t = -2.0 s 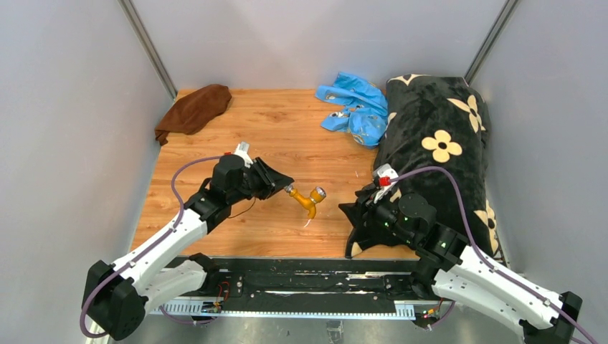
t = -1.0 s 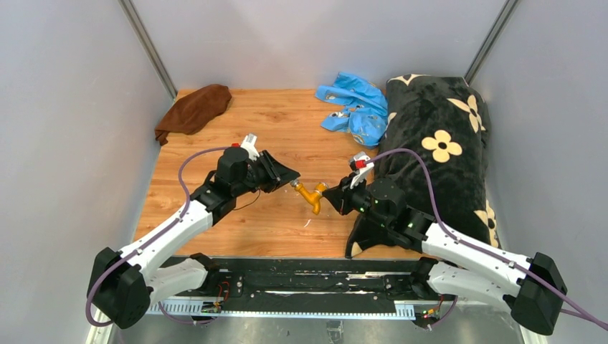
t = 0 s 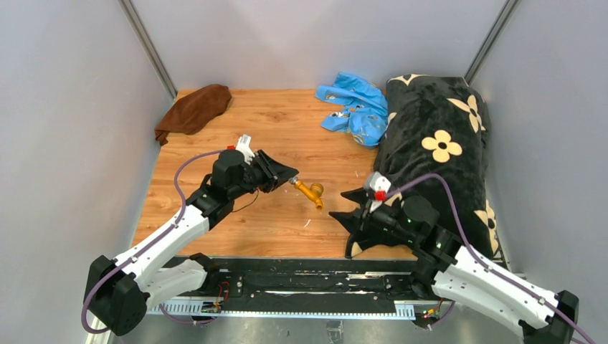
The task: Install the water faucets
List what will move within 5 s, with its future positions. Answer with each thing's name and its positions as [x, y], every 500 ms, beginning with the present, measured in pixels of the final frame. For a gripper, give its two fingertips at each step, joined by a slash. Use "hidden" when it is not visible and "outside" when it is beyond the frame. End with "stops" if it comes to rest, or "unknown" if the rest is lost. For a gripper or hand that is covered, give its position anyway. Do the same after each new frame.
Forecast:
robot's left gripper: [294, 174]/[297, 171] [285, 181]/[288, 176] [290, 184]/[293, 180] [290, 186]/[294, 181] [290, 185]/[293, 180] [295, 182]/[298, 178] [297, 173]/[298, 171] [294, 169]/[294, 168] [287, 165]/[288, 164] stops
robot's right gripper: [330, 210]/[340, 193] [322, 220]/[334, 197] [313, 214]/[325, 192] [303, 214]/[313, 196] [304, 202]/[307, 198] [305, 205]/[308, 201] [308, 202]/[310, 200] [305, 204]/[306, 202] [312, 210]/[313, 205] [312, 206]/[315, 199] [300, 200]/[302, 193]

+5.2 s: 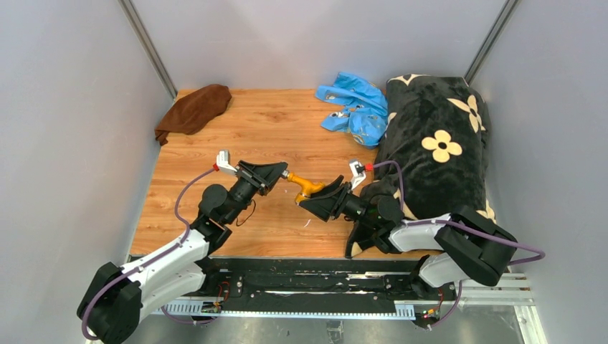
yellow water faucet with metal fitting: [303, 186] [301, 188] [299, 188] [296, 186] [295, 189] [297, 193] [299, 193] [301, 191] [301, 186] [301, 181] [303, 171]
robot's left gripper: [285, 165]/[285, 162] [283, 166]/[284, 164] [280, 166]/[281, 163] [279, 166]/[280, 164] [278, 171]/[280, 169] [279, 173]/[281, 170] [281, 177]/[283, 173] [284, 171]/[285, 169] [282, 169]/[283, 168] [280, 160]/[282, 158] [284, 154]/[287, 151]
robot's right gripper: [300, 202]/[302, 194] [301, 207]/[300, 202] [296, 208]/[293, 209] [298, 209]/[292, 209] [312, 195]/[313, 183] [308, 208]/[322, 185] [297, 197]/[303, 188] [301, 189]/[305, 186] [307, 187]/[305, 193] [326, 191]/[326, 195] [342, 190]/[358, 179]

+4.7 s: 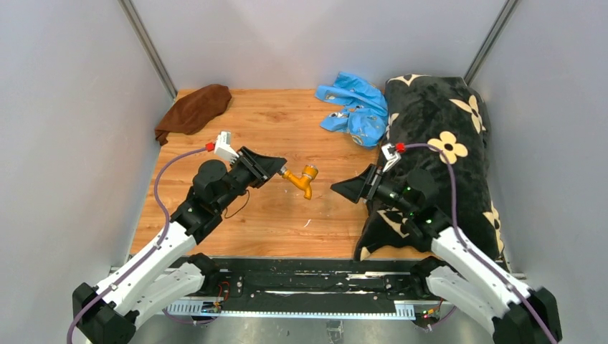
robot's left gripper: [281, 160]/[284, 158] [286, 149]/[290, 146] [283, 163]/[287, 159] [282, 163]/[286, 158] [285, 161]/[289, 157] [291, 155]/[293, 153] [286, 156]/[287, 155] [281, 156]/[282, 154] stops
robot's right gripper: [333, 185]/[341, 184] [330, 198]/[347, 178] [304, 203]/[319, 178] [297, 185]/[304, 176] [296, 189]/[304, 180] [306, 188]/[310, 184] [321, 171]/[315, 175] [337, 181]/[344, 171] [314, 186]/[321, 173] [304, 183]/[304, 176] [301, 175]/[301, 173]

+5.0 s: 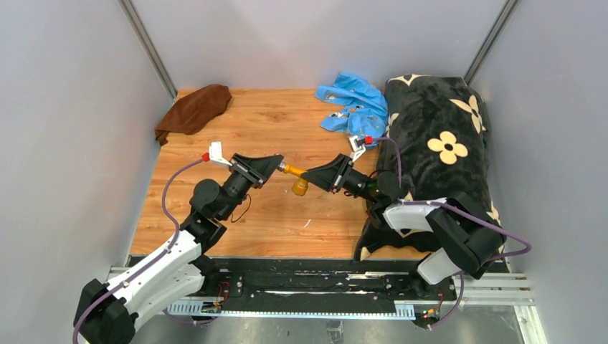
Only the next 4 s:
yellow water faucet with metal fitting: [299, 176] [297, 179] [302, 183] [311, 189] [318, 187] [324, 186] [330, 184] stops
robot's left gripper: [280, 157]/[282, 155] [279, 157]/[280, 157] [275, 146]/[278, 145] [315, 171]/[319, 170] [335, 168]/[340, 167] [313, 141]/[337, 144] [240, 158]/[270, 161] [220, 171]/[250, 170] [223, 169]/[253, 167]
robot's right gripper: [301, 175]/[301, 174] [303, 171]/[299, 175] [327, 172]/[332, 175] [368, 176]/[393, 171] [381, 185]/[409, 182] [395, 186]/[427, 183] [418, 168]/[454, 172] [419, 166]/[455, 171] [420, 163]/[456, 169]

